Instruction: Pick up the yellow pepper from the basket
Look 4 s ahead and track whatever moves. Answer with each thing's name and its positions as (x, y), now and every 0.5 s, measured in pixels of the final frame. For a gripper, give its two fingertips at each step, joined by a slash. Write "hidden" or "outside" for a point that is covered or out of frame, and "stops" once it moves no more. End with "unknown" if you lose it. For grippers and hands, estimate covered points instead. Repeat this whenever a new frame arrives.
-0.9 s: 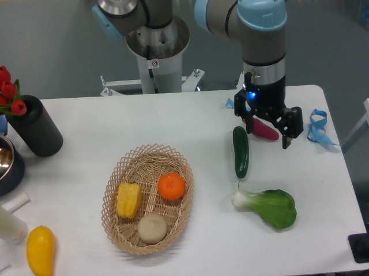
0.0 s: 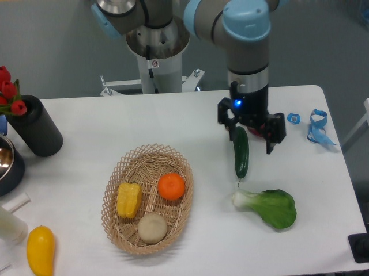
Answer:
yellow pepper: (129, 200) (129, 200) (129, 200) (129, 200) (129, 200) (129, 200) (136, 208) (142, 217) (149, 225)
gripper: (270, 149)/(237, 136) (210, 173)/(177, 161) (172, 185)/(139, 176) (156, 195)/(124, 187) (149, 203)/(118, 195) (145, 204)/(115, 196) (140, 205)/(126, 201) (135, 208)/(132, 207) (146, 222)/(143, 221)

